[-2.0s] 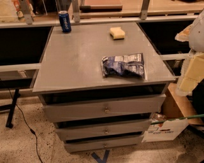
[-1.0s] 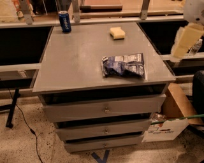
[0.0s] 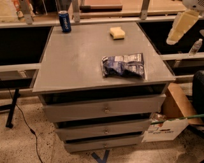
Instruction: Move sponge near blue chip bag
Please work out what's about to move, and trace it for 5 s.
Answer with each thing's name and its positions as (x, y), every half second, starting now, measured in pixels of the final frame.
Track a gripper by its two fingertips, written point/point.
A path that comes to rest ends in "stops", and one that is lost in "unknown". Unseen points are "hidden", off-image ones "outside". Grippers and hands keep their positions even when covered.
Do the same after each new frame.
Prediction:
robot gripper: (171, 42)/(174, 0) (160, 33)/(166, 0) (150, 24)/(157, 0) (144, 19)/(151, 0) (144, 24)/(151, 1) (146, 25)/(154, 5) (144, 27)/(152, 10) (142, 33)/(148, 17) (135, 42)/(141, 25) (133, 43)/(139, 25) (129, 44)/(136, 25)

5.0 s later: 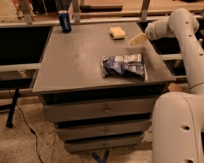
yellow sponge: (117, 33) (117, 33) (117, 33) (117, 33) (117, 33) (117, 33) (117, 33) (117, 33) (115, 33) (114, 34) (113, 34)
robot gripper: (129, 44)/(136, 25) (123, 45)/(130, 26) (119, 45)/(127, 26) (117, 44)/(125, 26) (115, 44)/(123, 26) (114, 43)/(122, 27) (113, 43)/(121, 27) (115, 40)/(121, 30) (119, 36)/(120, 33) stops

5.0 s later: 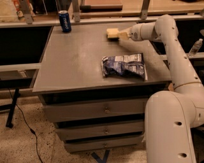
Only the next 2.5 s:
yellow sponge: (113, 34) (117, 34) (121, 35) (123, 39) (122, 47) (121, 52)
robot gripper: (118, 35)/(119, 32) (123, 35)/(124, 33) (128, 36)/(128, 33) (131, 39)/(132, 36) (132, 46)/(132, 41) (132, 51)/(133, 42)

